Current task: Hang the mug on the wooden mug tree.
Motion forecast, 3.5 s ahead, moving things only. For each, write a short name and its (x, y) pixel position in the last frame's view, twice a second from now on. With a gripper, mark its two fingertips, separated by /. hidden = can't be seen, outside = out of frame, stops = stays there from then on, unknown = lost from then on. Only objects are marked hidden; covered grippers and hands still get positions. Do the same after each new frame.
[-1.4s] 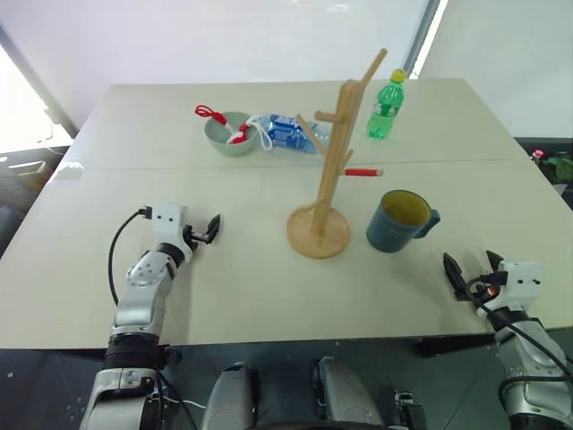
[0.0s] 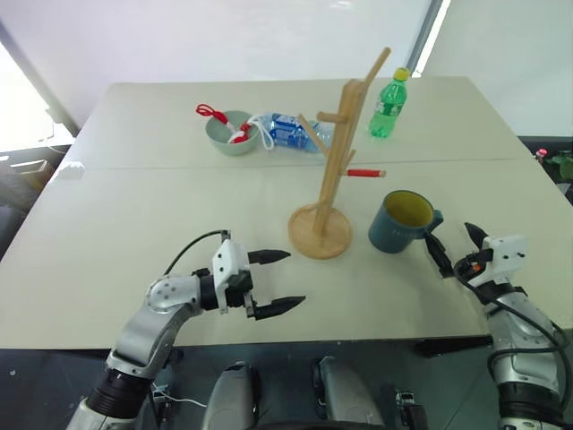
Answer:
teal mug with olive interior: (402, 221) (402, 229) (402, 239) (398, 231) (382, 213) (361, 209) (349, 210) (347, 210)
left gripper: (291, 254)/(305, 297) (295, 251)/(310, 293) (297, 249)/(312, 291) (298, 241)/(313, 284) (295, 224)/(310, 269) (290, 209)/(306, 254) (290, 204)/(306, 248) (239, 204)/(266, 226)
right gripper: (424, 232)/(465, 222) (421, 226)/(449, 218) (420, 221)/(434, 213) (417, 198)/(421, 190) (399, 175)/(403, 166) (376, 172)/(380, 164) (379, 168)/(393, 135) (409, 197)/(435, 178)

